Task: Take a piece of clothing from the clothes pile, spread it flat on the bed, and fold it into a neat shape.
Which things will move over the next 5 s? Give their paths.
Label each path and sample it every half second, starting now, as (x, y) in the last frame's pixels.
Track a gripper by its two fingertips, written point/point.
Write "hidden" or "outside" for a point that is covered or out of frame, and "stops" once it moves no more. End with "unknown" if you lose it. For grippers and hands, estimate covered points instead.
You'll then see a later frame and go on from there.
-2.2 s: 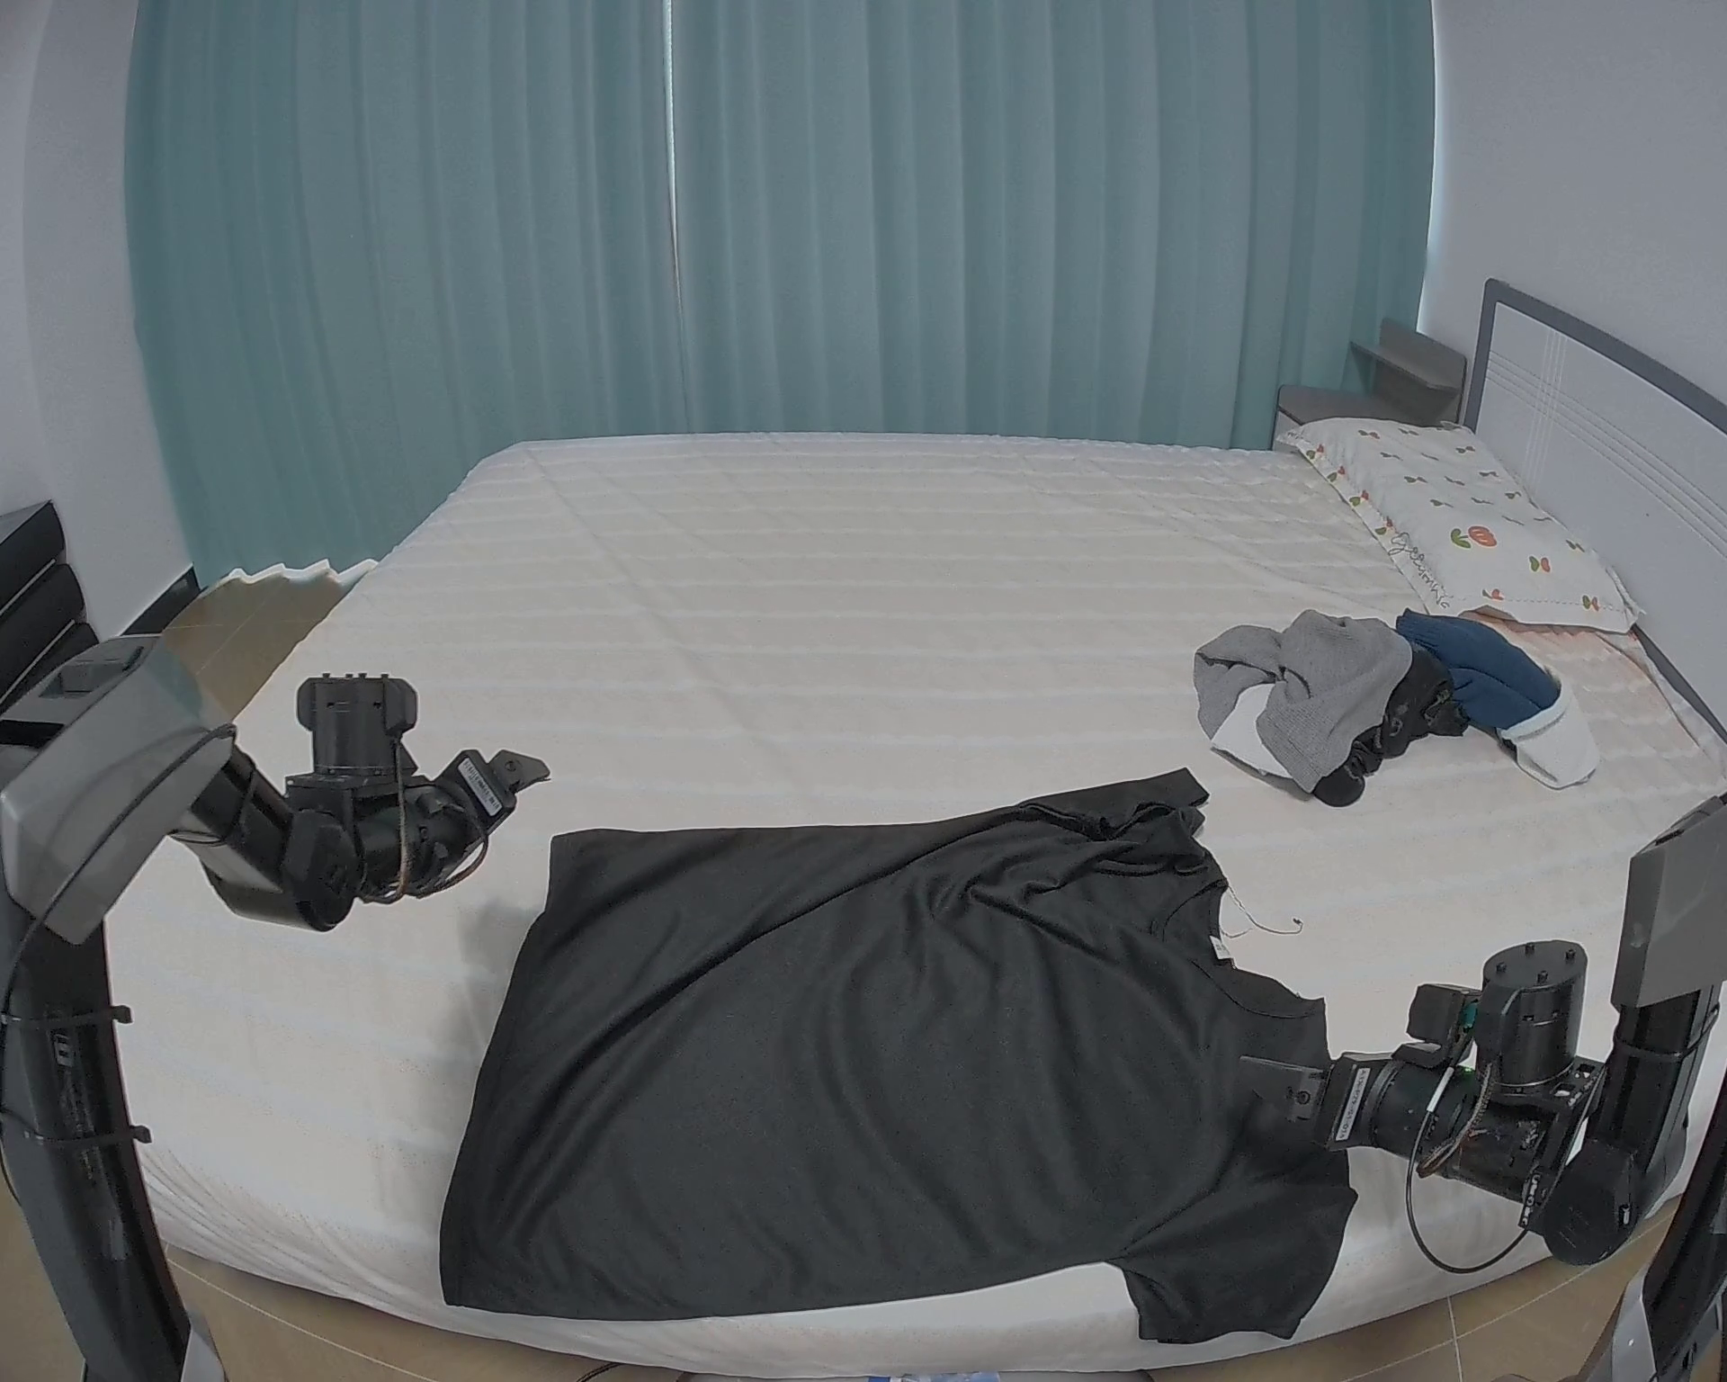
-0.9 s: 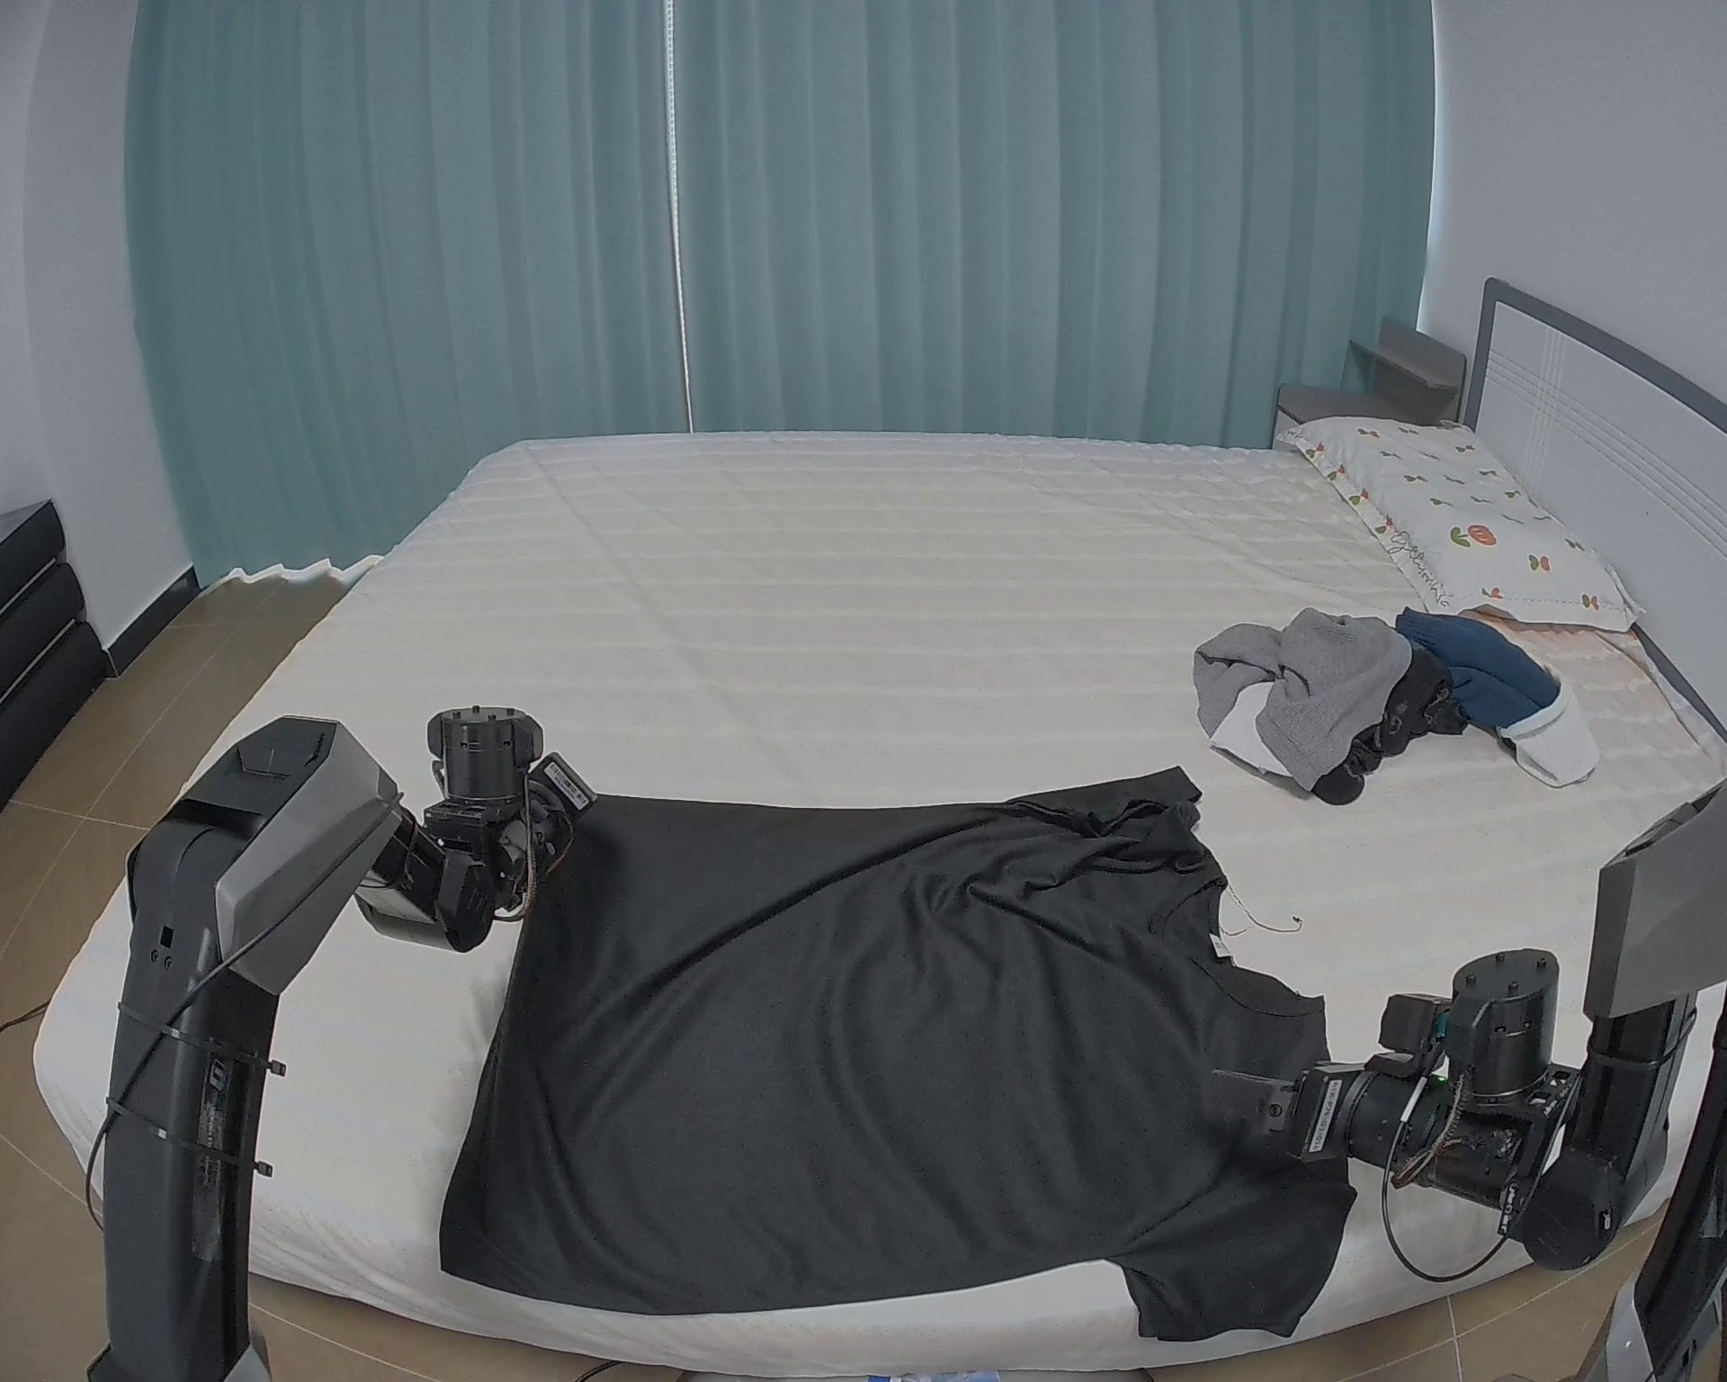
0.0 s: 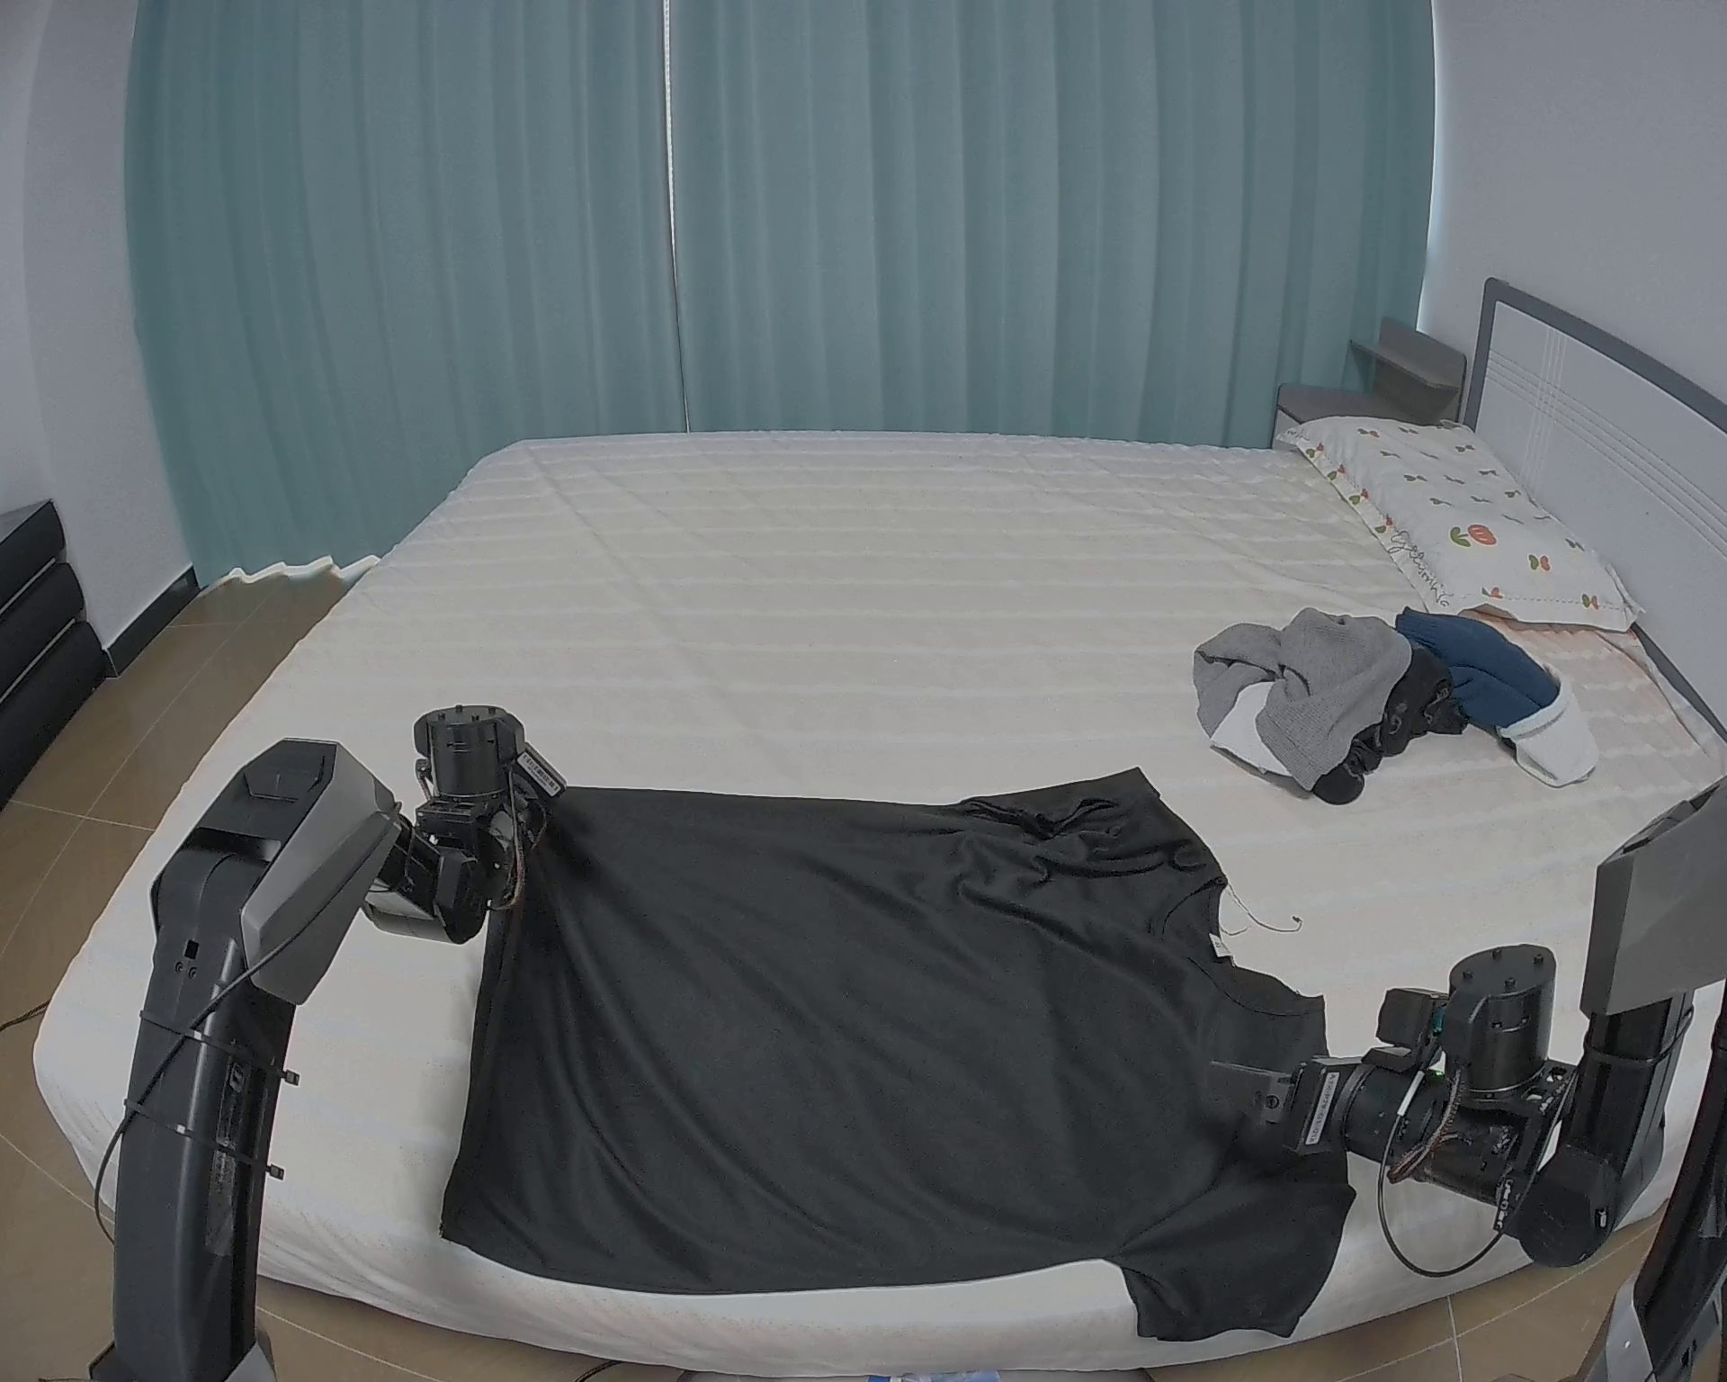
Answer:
robot's left gripper: (503, 797)/(529, 770) (483, 829)/(539, 748) (487, 833)/(532, 742) (494, 869)/(539, 777) (493, 870)/(538, 778) (493, 871)/(540, 780) (504, 870)/(554, 782) (519, 834)/(574, 752) (559, 814)/(576, 793) (542, 787)/(545, 783) (534, 786)/(537, 782)
robot's right gripper: (1217, 1056)/(1317, 1054) (1205, 995)/(1304, 1000) (1174, 868)/(1273, 892) (1156, 808)/(1252, 834) (1137, 804)/(1214, 825) (1189, 735)/(1195, 737) (1217, 711)/(1222, 714) (1185, 717)/(1264, 757) (1191, 717)/(1270, 758) (1236, 727)/(1240, 730) (1229, 724)/(1270, 752)

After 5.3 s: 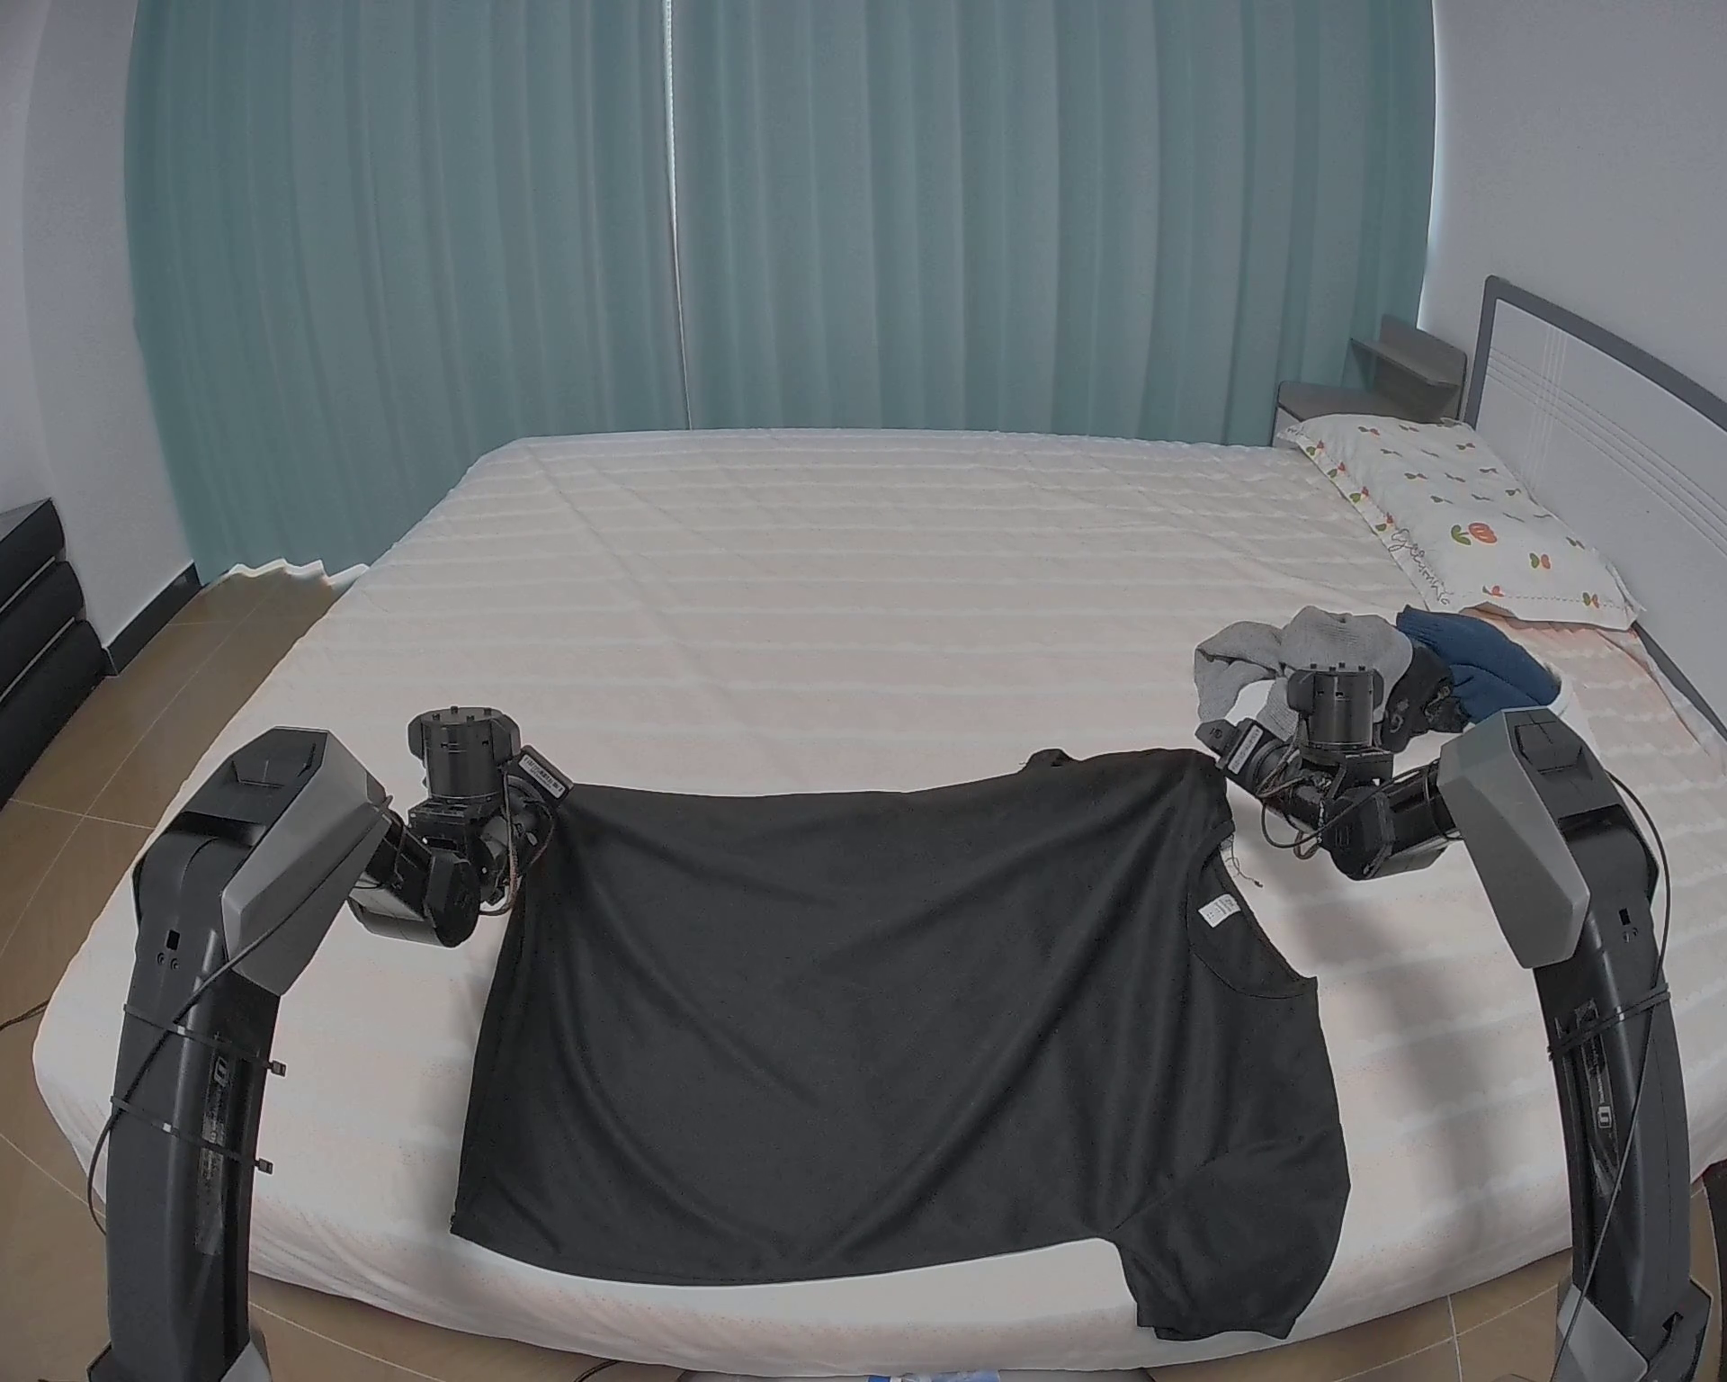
black T-shirt: (907, 1028) (903, 1023) (900, 1019) (898, 1017) (896, 1016) (897, 1011) (901, 995) stops
robot's left gripper: (534, 792)/(537, 788) (531, 792)/(534, 788) (499, 764)/(503, 760) (491, 765)/(494, 761) (493, 771)/(496, 766) (496, 771)/(499, 766) (494, 750)/(497, 746) (506, 771)/(512, 763) (468, 808)/(529, 736) (432, 879)/(504, 806) (445, 1028)/(521, 946)
robot's right gripper: (1206, 725)/(1277, 779) (1222, 752)/(1232, 759) (1222, 734)/(1226, 737) (1190, 726)/(1251, 775) (1166, 760)/(1229, 803) (1198, 738)/(1203, 741) (1228, 702)/(1231, 705) (1212, 742)/(1227, 751) (1205, 730)/(1281, 781) (1248, 792)/(1329, 850) (1291, 933)/(1361, 994)

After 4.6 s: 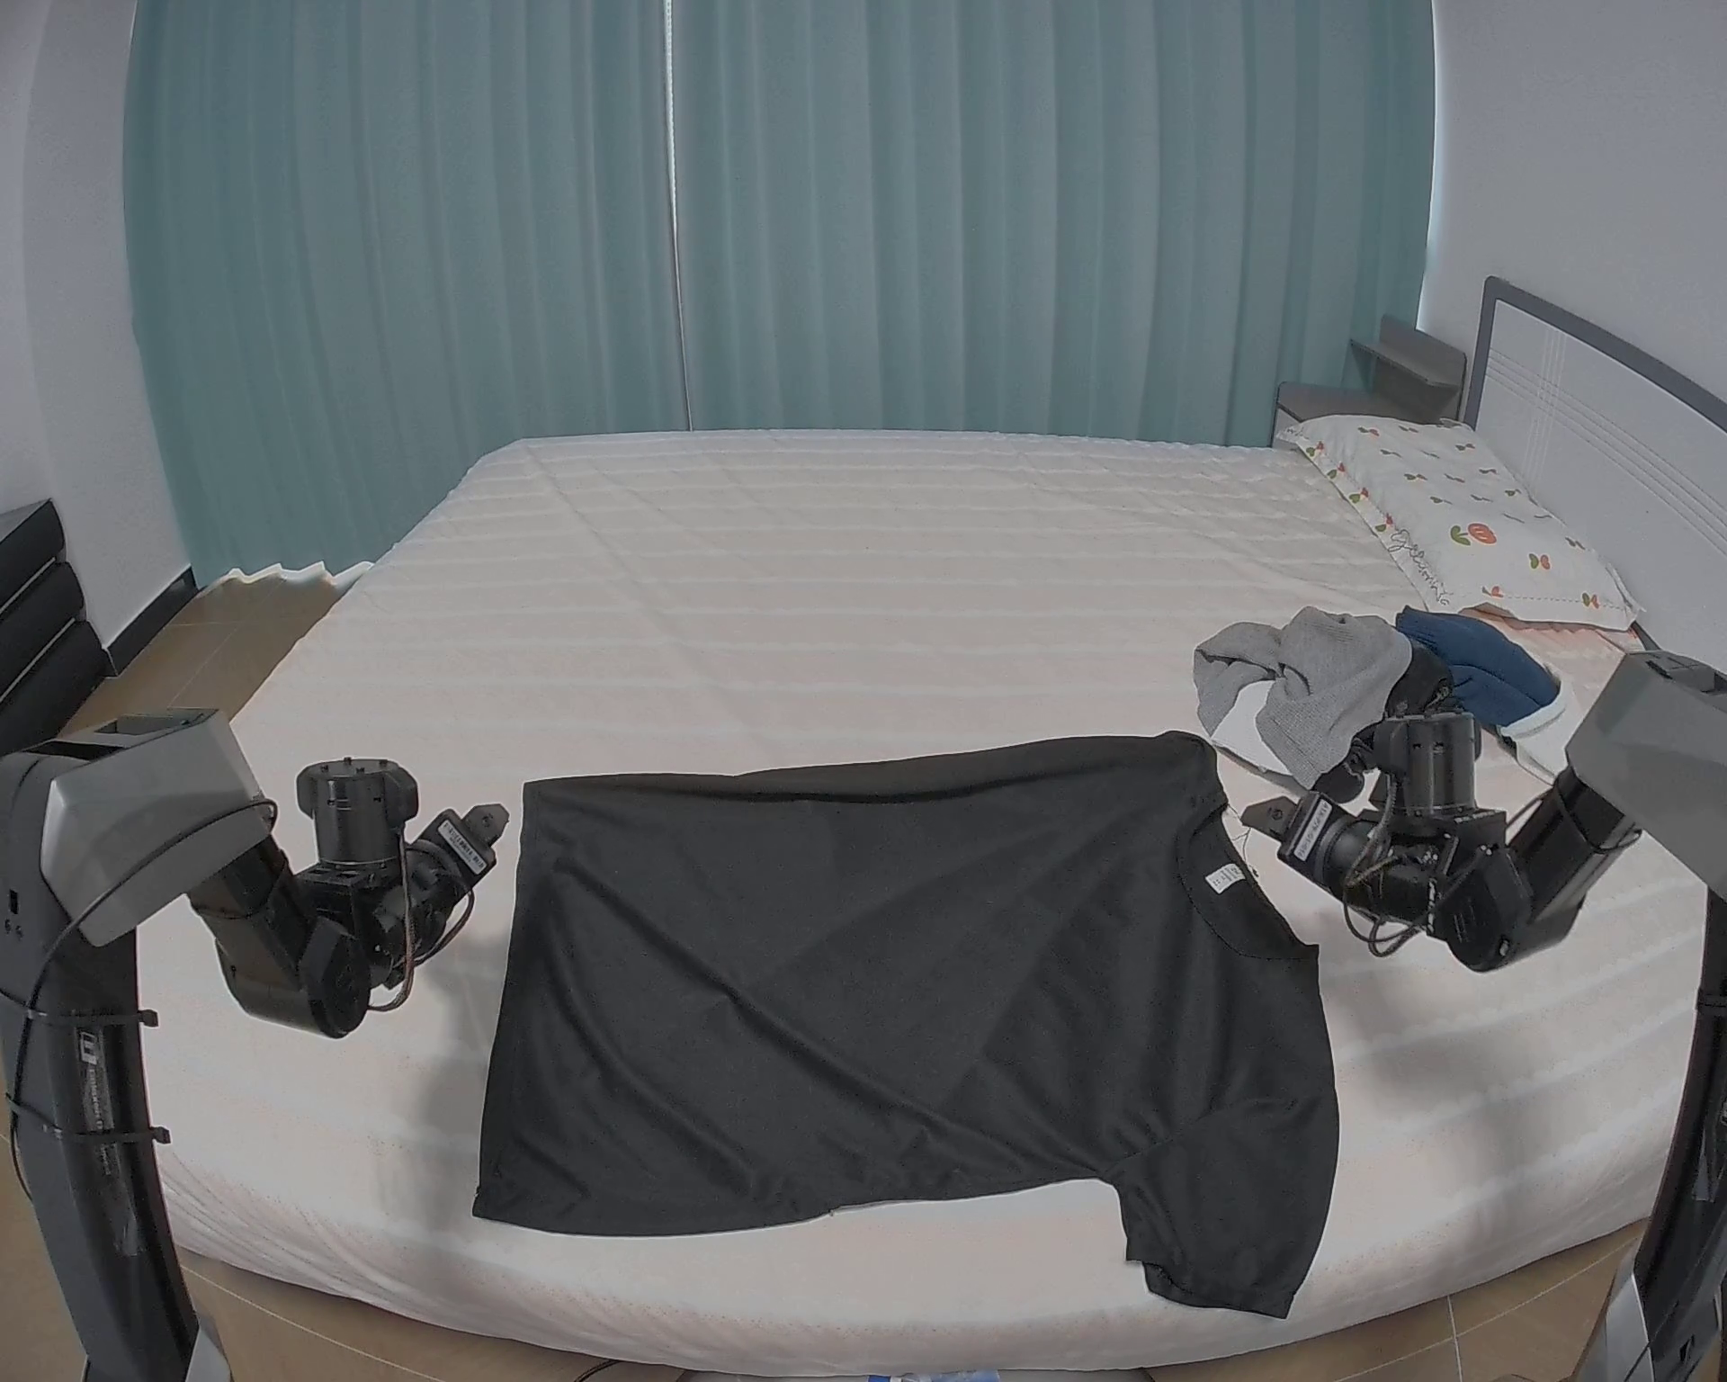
black T-shirt: (909, 993) (909, 993) (912, 954) (912, 927) (912, 923) (912, 923) (909, 920) (909, 918) (909, 916) (909, 913) (907, 929)
robot's left gripper: (430, 898)/(502, 824) (453, 1085)/(528, 1002) (466, 1183)/(544, 1104) (491, 1152)/(567, 1074) (498, 1143)/(578, 1071) (521, 1108)/(526, 1103) (488, 1110)/(493, 1107) (477, 1106)/(481, 1102) (474, 1109)/(478, 1105) (457, 1109)/(461, 1106) (430, 1077)/(435, 1074)
robot's right gripper: (1256, 814)/(1337, 872) (1301, 969)/(1367, 1032) (1324, 1009)/(1383, 1076) (1321, 1014)/(1381, 1079) (1321, 1013)/(1381, 1079) (1304, 1060)/(1373, 1117) (1247, 1115)/(1327, 1158) (1255, 1139)/(1294, 1158) (1288, 1134)/(1292, 1136) (1314, 1176)/(1319, 1178) (1346, 1156)/(1351, 1157)

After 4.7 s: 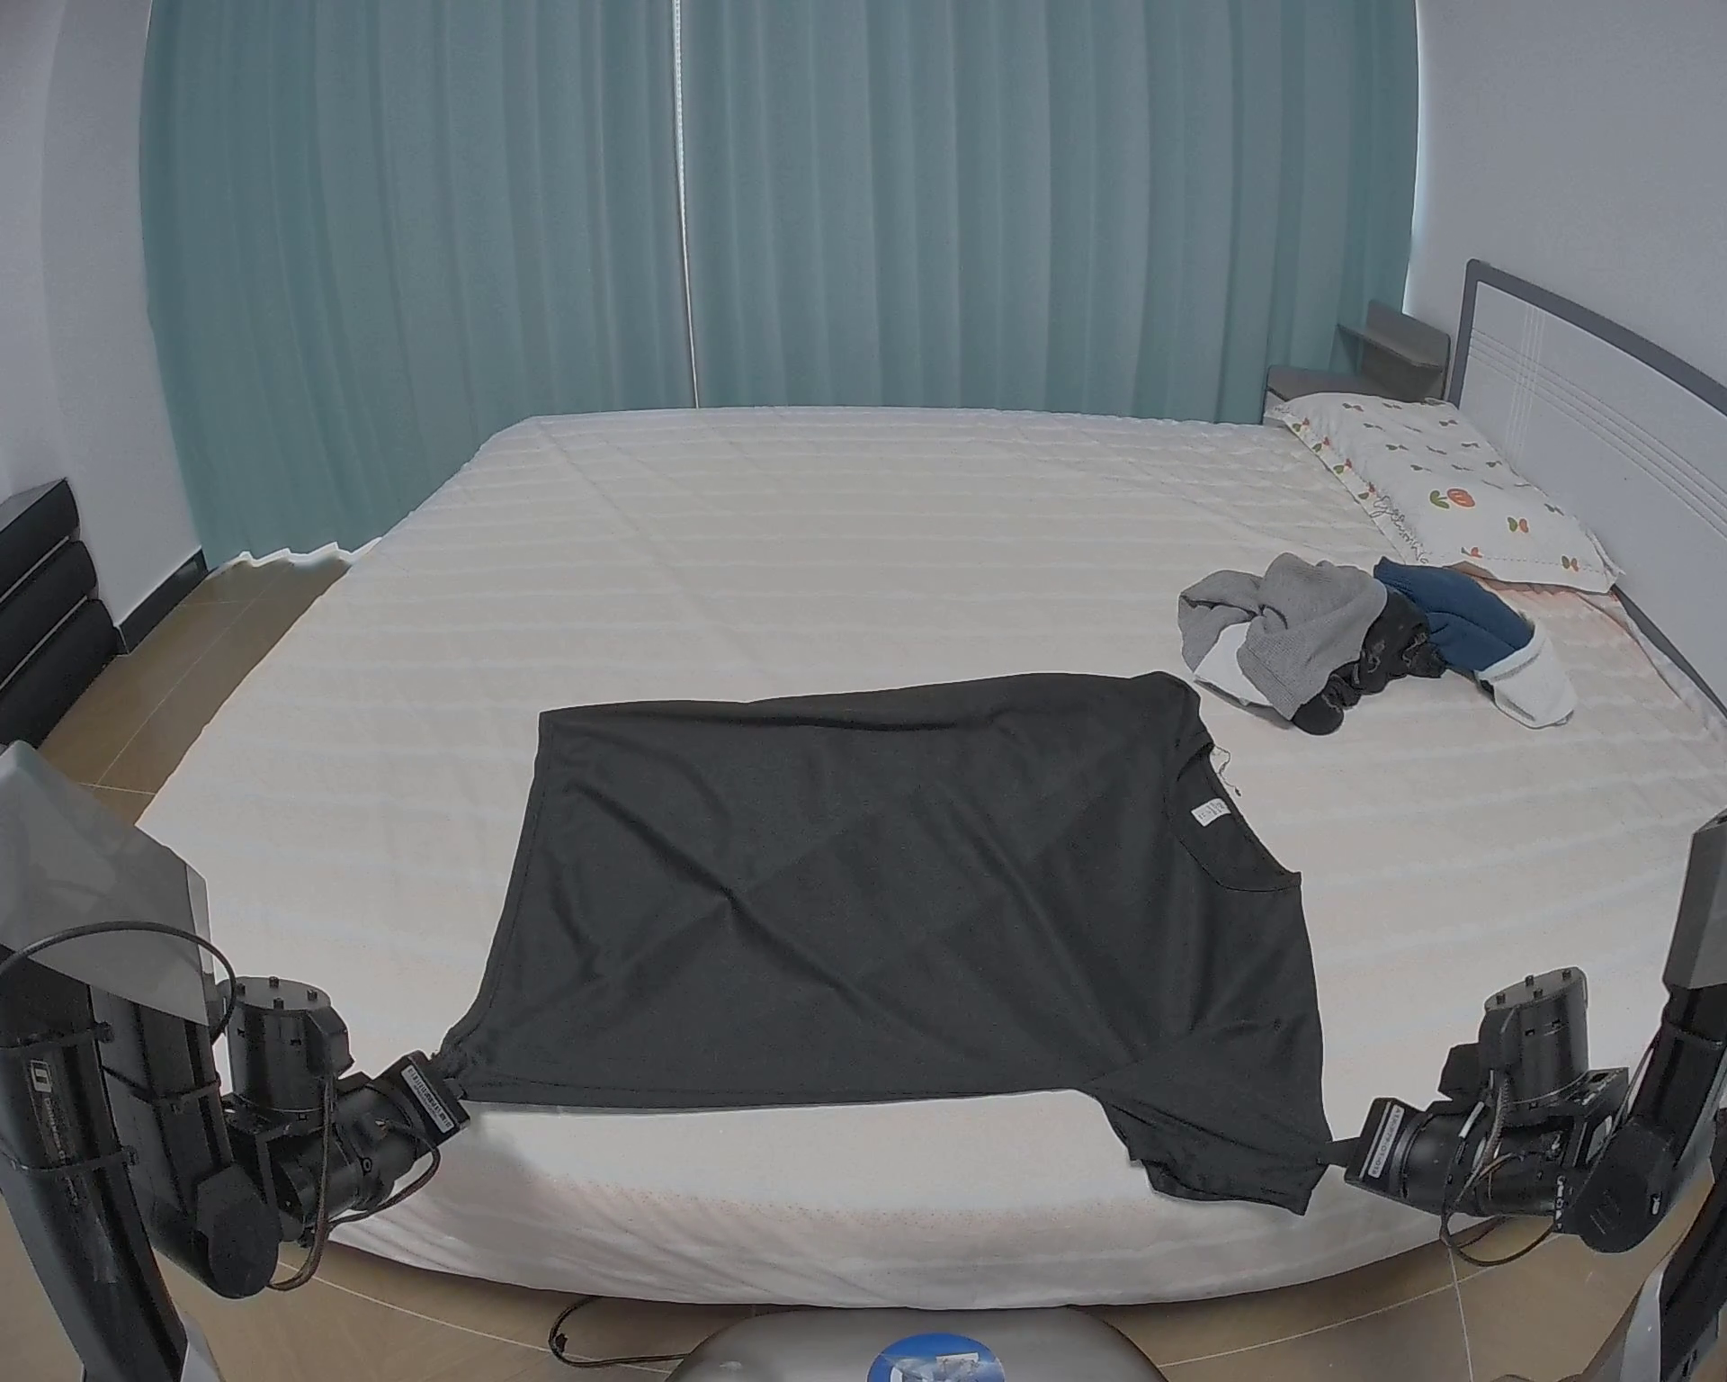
black T-shirt: (909, 912) (905, 939) (902, 964) (895, 977) (885, 978) stops
robot's left gripper: (447, 1092)/(451, 1088) (419, 1097)/(423, 1094) (410, 1143)/(415, 1141) (406, 1169)/(412, 1168) (406, 1172)/(412, 1171) (407, 1168)/(413, 1166) (407, 1166)/(413, 1164) (407, 1165)/(413, 1164) (408, 1168)/(414, 1166) (356, 1160)/(463, 1133) (337, 1103)/(440, 1069)
robot's right gripper: (1329, 1140)/(1333, 1142) (1353, 1176)/(1358, 1177) (1357, 1218)/(1363, 1219) (1363, 1234)/(1369, 1234) (1303, 1214)/(1391, 1213) (1271, 1098)/(1361, 1106) (1236, 1120)/(1321, 1120) (1264, 1059)/(1343, 1070) (1262, 1052)/(1340, 1066) (1273, 1049)/(1349, 1066) (1299, 1020)/(1366, 1058)

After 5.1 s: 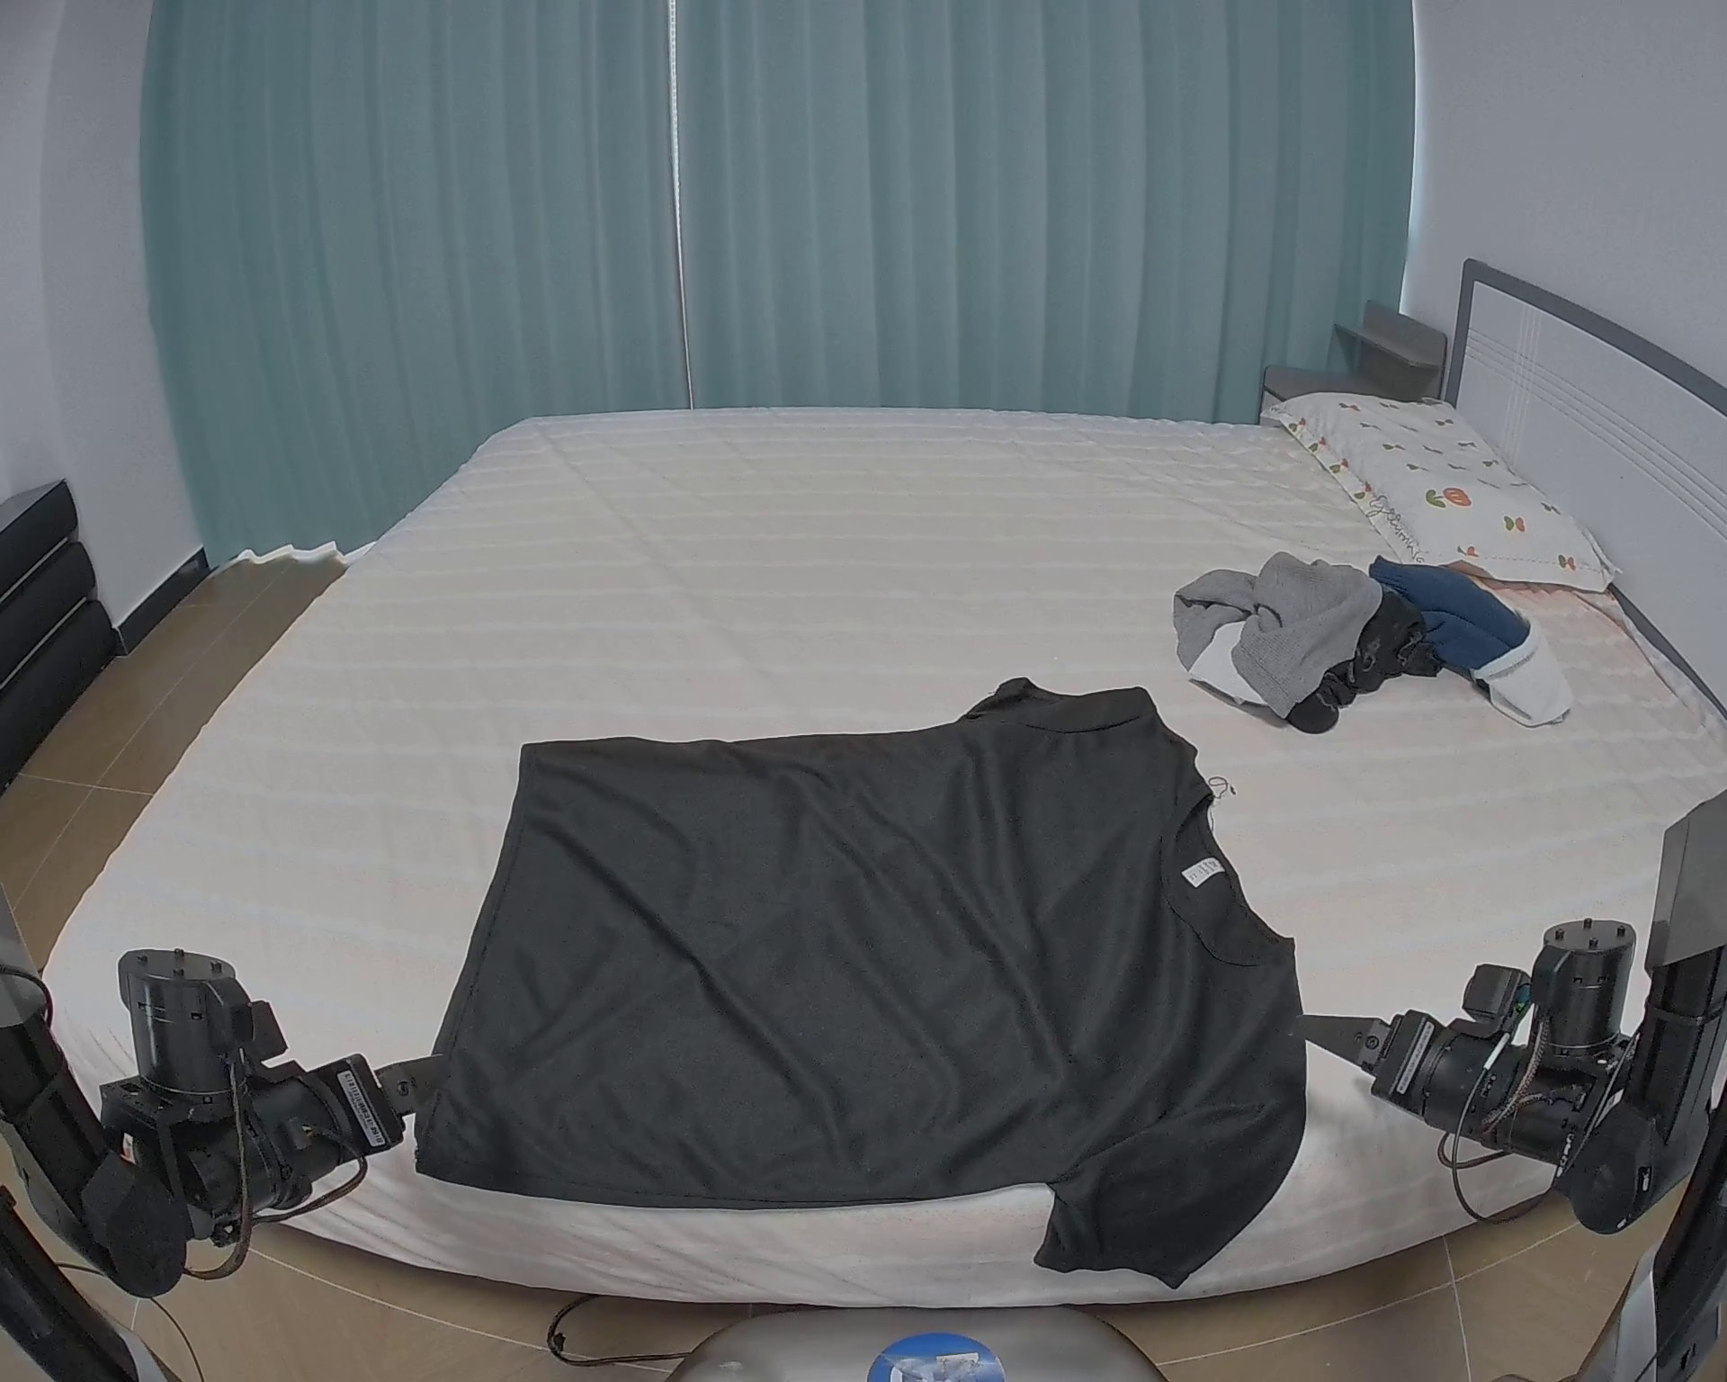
black T-shirt: (880, 974) (936, 977) (942, 1026) (947, 1057) stops
robot's left gripper: (336, 1101)/(439, 1067) (341, 1105)/(440, 1062) (364, 1085)/(451, 1025) (370, 1087)/(458, 1027) (376, 1088)/(464, 1029) (391, 977)/(477, 910) (478, 853)/(558, 785) (532, 833)/(597, 756) (542, 837)/(584, 790) (523, 788)/(526, 784) (515, 798)/(539, 768)
robot's right gripper: (1304, 1012)/(1370, 1052) (1306, 1007)/(1371, 1050) (1302, 1011)/(1369, 1053) (1301, 1011)/(1368, 1055) (1299, 1012)/(1365, 1057) (1294, 1014)/(1360, 1058) (1297, 1012)/(1363, 1058) (1294, 1018)/(1362, 1065) (1297, 1015)/(1365, 1061) (1281, 897)/(1352, 945) (1241, 778)/(1316, 831)

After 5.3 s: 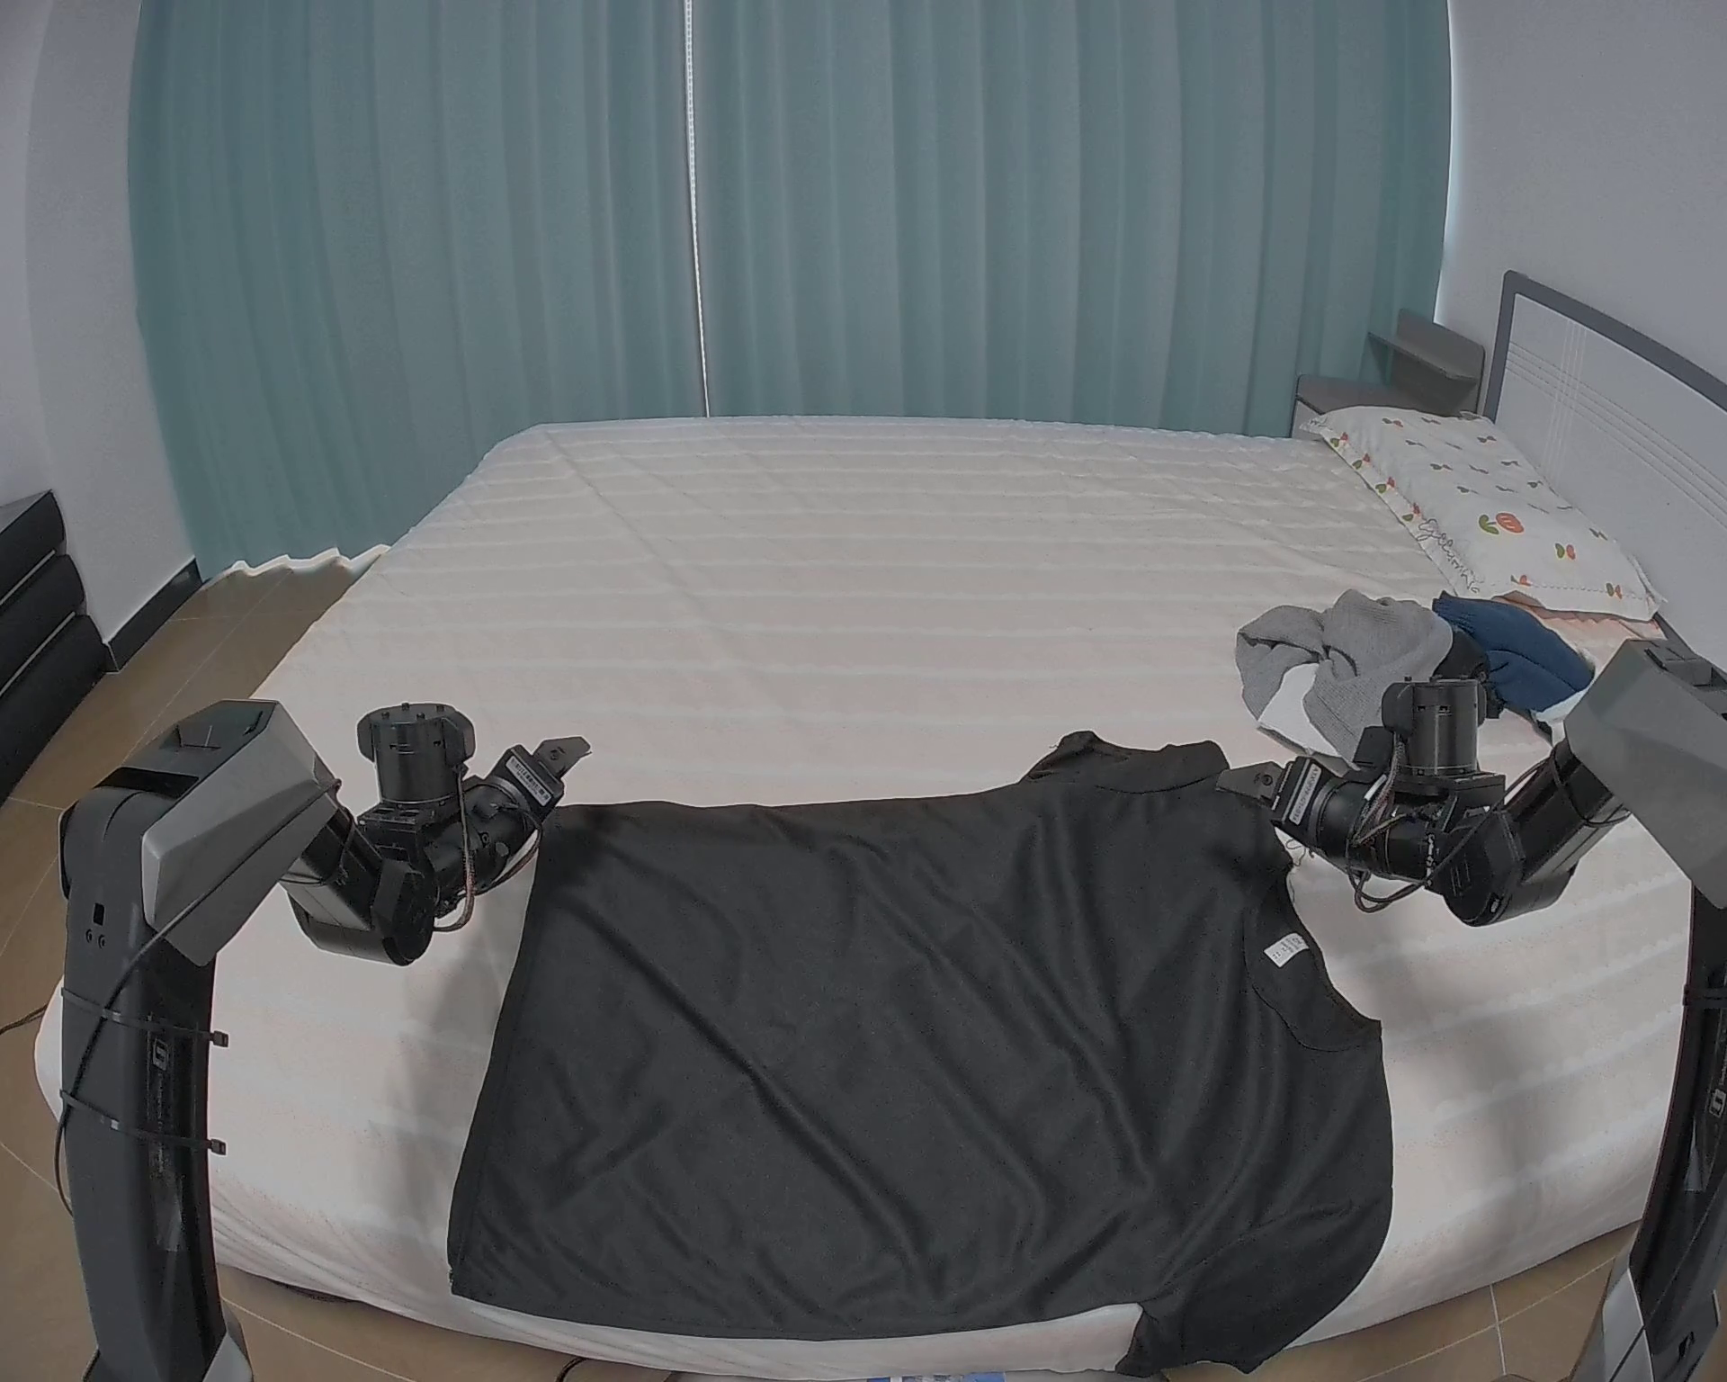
black T-shirt: (939, 1063) (939, 1063) (939, 1063) (939, 1063) (940, 1059) (942, 1031) (942, 1000) (944, 1015) stops
robot's left gripper: (521, 825)/(582, 751) (554, 835)/(597, 785) (571, 810)/(574, 806) (570, 808)/(574, 805) (557, 778)/(561, 774) (534, 742)/(537, 738) (539, 751)/(543, 748) (544, 788)/(568, 764) (496, 820)/(563, 752) (445, 943)/(521, 870) (417, 1148)/(500, 1084)
robot's right gripper: (1228, 772)/(1303, 822) (1216, 768)/(1292, 814) (1205, 752)/(1279, 797) (1189, 744)/(1252, 781) (1225, 751)/(1230, 754) (1256, 661)/(1260, 664) (1255, 683)/(1259, 686) (1232, 715)/(1270, 742) (1236, 720)/(1309, 774) (1273, 808)/(1352, 865) (1324, 929)/(1396, 991)

